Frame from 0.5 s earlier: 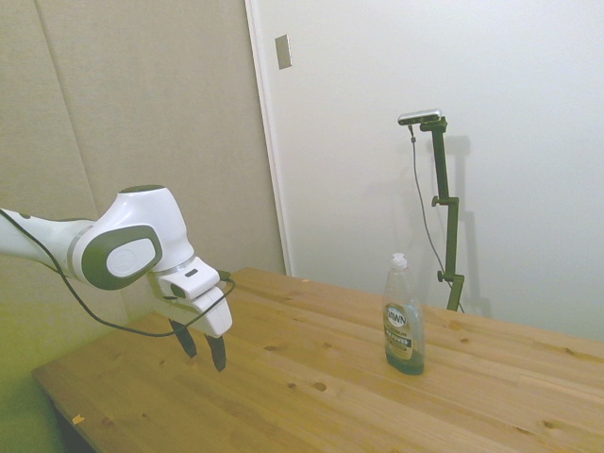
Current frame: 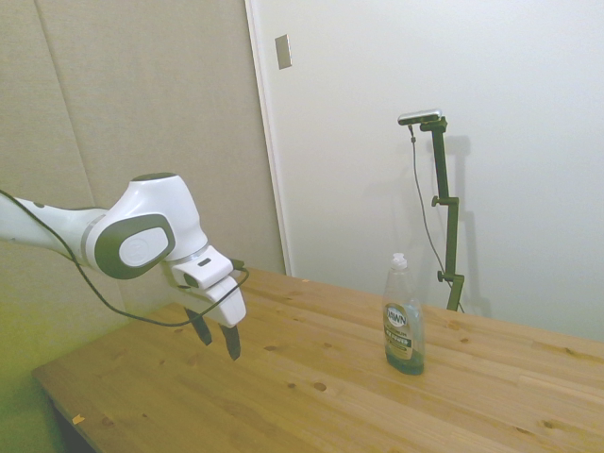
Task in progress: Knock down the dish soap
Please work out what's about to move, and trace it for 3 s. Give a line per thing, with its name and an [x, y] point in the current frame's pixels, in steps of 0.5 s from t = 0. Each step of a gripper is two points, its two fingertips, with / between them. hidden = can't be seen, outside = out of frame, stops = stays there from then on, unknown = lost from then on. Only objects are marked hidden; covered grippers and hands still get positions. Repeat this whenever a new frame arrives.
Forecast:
Dawn dish soap bottle: [403, 321] [403, 321] [403, 321] [403, 321] [403, 321] [417, 325] [438, 331]
gripper: [240, 349]/[215, 336] [291, 332]/[267, 319] [339, 320]/[319, 307] [364, 321]/[354, 314] [371, 318]/[370, 318] [405, 304]/[405, 304] [411, 309]/[411, 309]

